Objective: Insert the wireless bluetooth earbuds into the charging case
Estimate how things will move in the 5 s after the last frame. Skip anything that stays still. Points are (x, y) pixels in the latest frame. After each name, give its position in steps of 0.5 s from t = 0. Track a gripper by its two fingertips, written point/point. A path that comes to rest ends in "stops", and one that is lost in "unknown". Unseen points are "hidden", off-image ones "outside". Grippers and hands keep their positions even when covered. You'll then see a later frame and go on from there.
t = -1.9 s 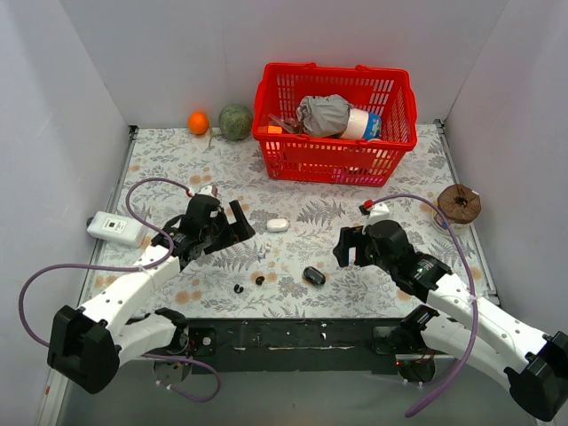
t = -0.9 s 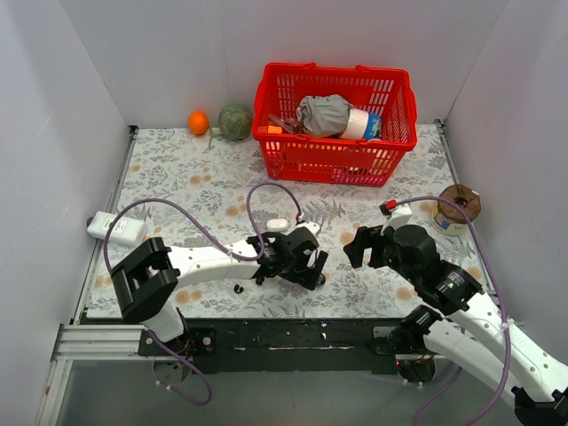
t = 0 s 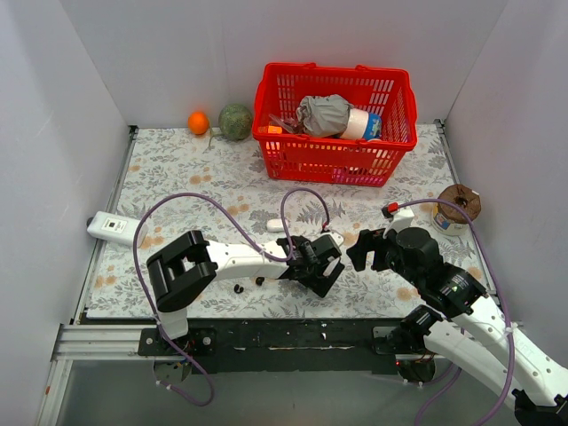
black charging case: hidden hidden hidden hidden (302, 264) (289, 268) (284, 270) stops
robot's left gripper: (296, 270)/(322, 289) (294, 270)/(322, 287) (295, 271)/(322, 284) (300, 272)/(321, 283) (292, 259)/(314, 271) (278, 258)/(292, 282) (283, 258)/(295, 283) (284, 256)/(296, 282) stops
robot's right gripper: (348, 250)/(374, 244) (348, 250)/(374, 244) (349, 250)/(374, 244) (349, 250)/(374, 244) (348, 232)/(373, 227) (314, 243)/(336, 229) (287, 263)/(307, 245) (283, 264)/(303, 247) (284, 264)/(302, 249) (289, 258)/(308, 245) (288, 258)/(303, 247)

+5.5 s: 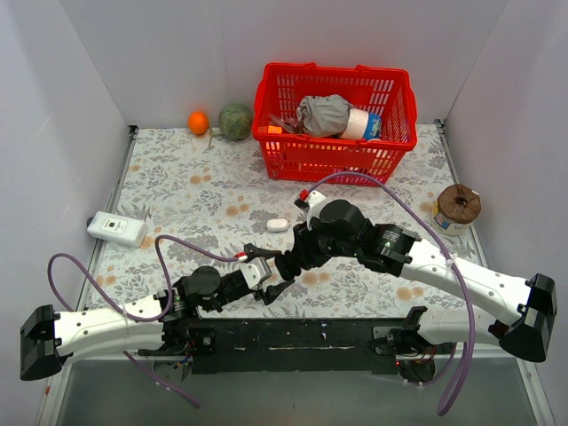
black charging case: (284, 267) (287, 261) (290, 254) (295, 256) (294, 256) (287, 257) (282, 257) (279, 257) (273, 256) (261, 248) (248, 242)
robot's left gripper: (282, 254)/(295, 279) (277, 244)/(299, 274) (272, 237)/(297, 264) (285, 239)/(301, 272) (292, 248)/(296, 276) (296, 253)/(296, 276) (294, 255)/(295, 271) (294, 258)/(295, 268) (293, 258)/(294, 268) (272, 249)/(276, 258) (250, 244)/(256, 251)
robot's right gripper: (289, 258)/(296, 253) (292, 251)/(292, 251) (301, 236)/(301, 236) (305, 238)/(305, 238) (299, 243)/(299, 243) (293, 244)/(293, 244) (289, 244)/(289, 244) (287, 244)/(287, 244) (283, 251)/(290, 236) (317, 217)/(335, 205) (293, 269)/(301, 261)

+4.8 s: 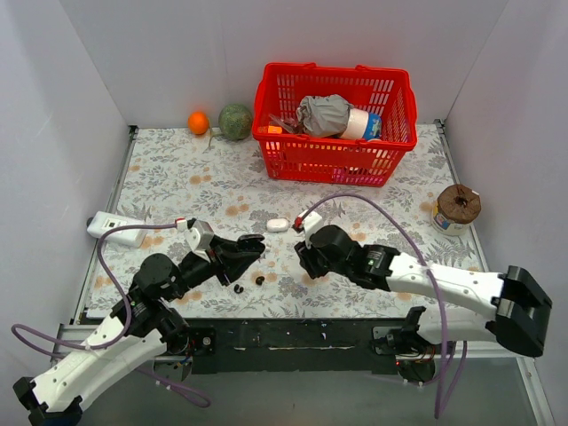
black charging case: (252, 243) (245, 243) (239, 245) stops
robot's left gripper: (254, 245)/(260, 252) (246, 245)/(252, 251) (240, 246)/(246, 253) stops
robot's right gripper: (301, 262)/(310, 255) (270, 256)/(279, 250) (263, 261)/(271, 254) (260, 282)/(267, 275) (258, 283)/(259, 283) (258, 291)/(258, 291) (264, 283)/(264, 283) (270, 273)/(270, 273) (262, 278)/(269, 272) (253, 283)/(260, 277) (257, 281)/(265, 275)

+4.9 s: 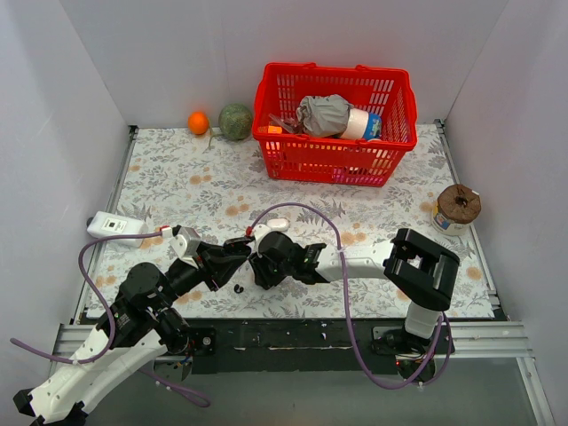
black charging case: (237, 247) (237, 247) (237, 247) (238, 246) (247, 246) (278, 252) (294, 261) (290, 263) (288, 264) stops
black earbud: hidden hidden hidden hidden (282, 257) (306, 236) (309, 255) hidden hidden hidden hidden
robot's left gripper: (240, 248)/(246, 255) (240, 248)/(246, 255) (240, 248)/(246, 255) (240, 249)/(246, 256) (245, 246)/(251, 254) (288, 258)/(289, 268) (297, 266)/(295, 275) (294, 268)/(292, 278) (292, 268)/(290, 278) stops
robot's right gripper: (256, 281)/(263, 275) (258, 280)/(267, 272) (263, 278)/(266, 275) (264, 276)/(264, 276) (281, 252)/(281, 252) (318, 227)/(318, 227) (308, 258)/(308, 258) (286, 269)/(286, 269) (284, 259)/(284, 259) stops

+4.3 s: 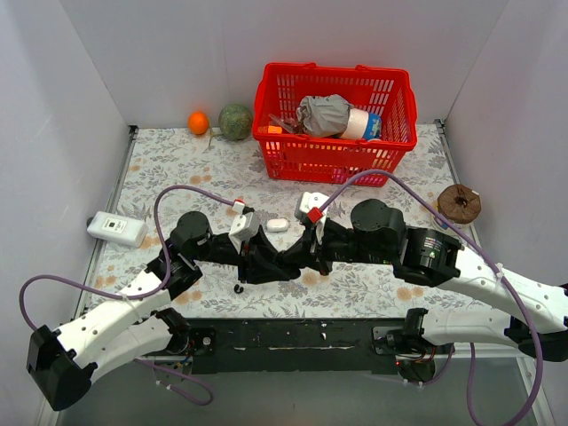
black charging case: (288, 264) (286, 261) (285, 259) (284, 256) (282, 261) (264, 266) (255, 272) (250, 275) stops
robot's left gripper: (292, 268)/(290, 278) (291, 264)/(290, 274) (290, 264)/(290, 274) (290, 262)/(290, 272) (283, 263)/(283, 273) (266, 269)/(267, 279) (255, 272)/(256, 284) stops
robot's right gripper: (284, 254)/(284, 254) (283, 257)/(283, 257) (279, 259)/(279, 259) (277, 266)/(283, 250) (314, 231)/(328, 215) (278, 282)/(286, 274) (237, 293)/(243, 283) (232, 295)/(237, 285) (232, 293)/(238, 284) (235, 289)/(240, 281) (238, 291)/(246, 279)

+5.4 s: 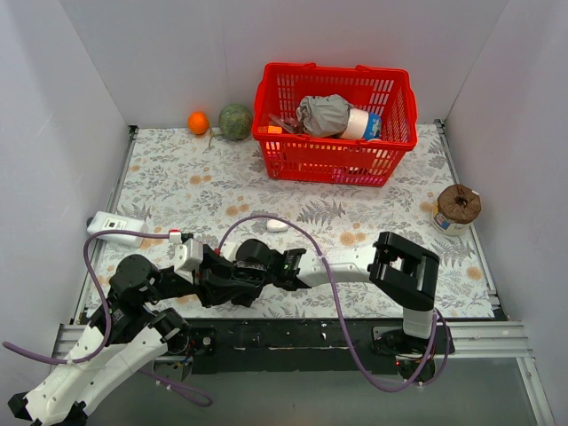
black charging case: (249, 274) (249, 273) (249, 273) (250, 274) (250, 274) (250, 274) (255, 267) (277, 258) (290, 257) stops
black earbud: hidden hidden hidden hidden hidden hidden (270, 242) (306, 231) (308, 266) (302, 265) hidden
robot's left gripper: (254, 273)/(255, 284) (254, 273)/(255, 284) (253, 273)/(255, 284) (254, 273)/(255, 284) (254, 273)/(256, 284) (254, 273)/(256, 284) (258, 269)/(260, 279) (281, 261)/(282, 271) (292, 260)/(292, 270) stops
robot's right gripper: (232, 301)/(239, 288) (230, 300)/(237, 287) (231, 293)/(238, 282) (236, 285)/(240, 279) (241, 279)/(241, 279) (242, 278)/(242, 278) (272, 243)/(272, 243) (312, 233)/(312, 233) (312, 267)/(312, 266) (299, 264)/(300, 264) (296, 260)/(296, 260)

